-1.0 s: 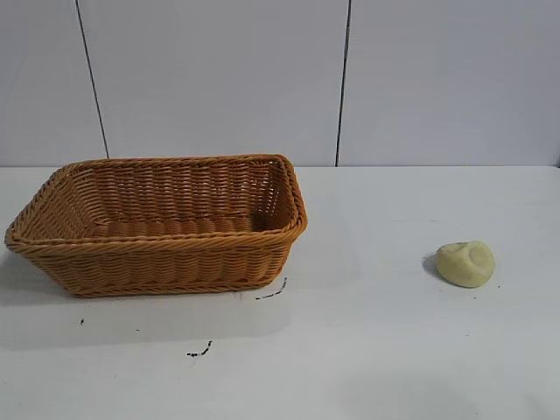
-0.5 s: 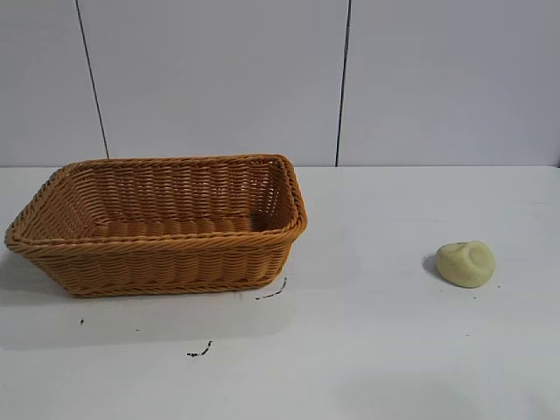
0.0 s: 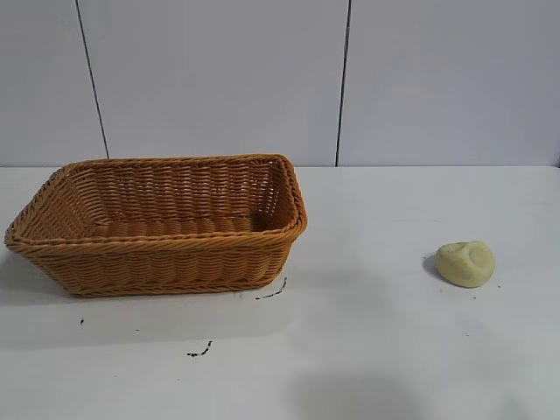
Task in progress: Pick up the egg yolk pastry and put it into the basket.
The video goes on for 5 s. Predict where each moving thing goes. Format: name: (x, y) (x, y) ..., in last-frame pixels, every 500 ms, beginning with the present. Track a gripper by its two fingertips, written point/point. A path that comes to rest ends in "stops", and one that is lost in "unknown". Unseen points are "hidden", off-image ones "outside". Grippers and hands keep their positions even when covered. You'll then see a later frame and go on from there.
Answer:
pale yellow egg yolk pastry: (466, 263) (466, 263) (466, 263) (466, 263) (466, 263) (466, 263) (467, 260) (463, 141) (395, 99) (255, 126) (198, 198)
robot's right gripper: outside outside (475, 148)/(529, 149) (426, 190)/(474, 187) (423, 243)/(469, 240) (423, 259)/(468, 256) (447, 255)/(458, 254) (446, 128)/(457, 128) (371, 87)/(381, 87) (217, 125)/(229, 123) (181, 200)/(192, 197)

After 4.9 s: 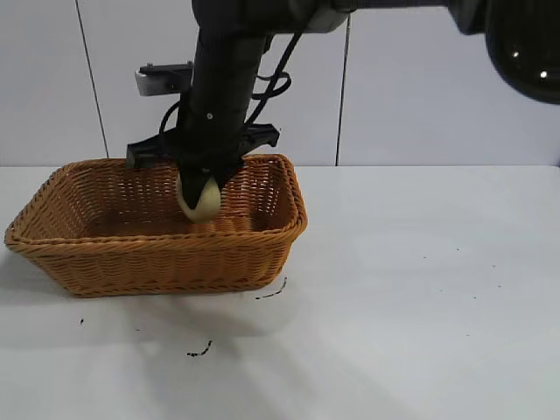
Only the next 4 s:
pale yellow egg yolk pastry: (199, 195) (192, 214) (189, 224) stops
robot's right gripper: (181, 193)/(192, 190) (159, 206)/(202, 197) (189, 113)/(236, 103) (326, 82)/(367, 77) (433, 74)/(476, 73) (481, 73)/(531, 73) outside outside outside

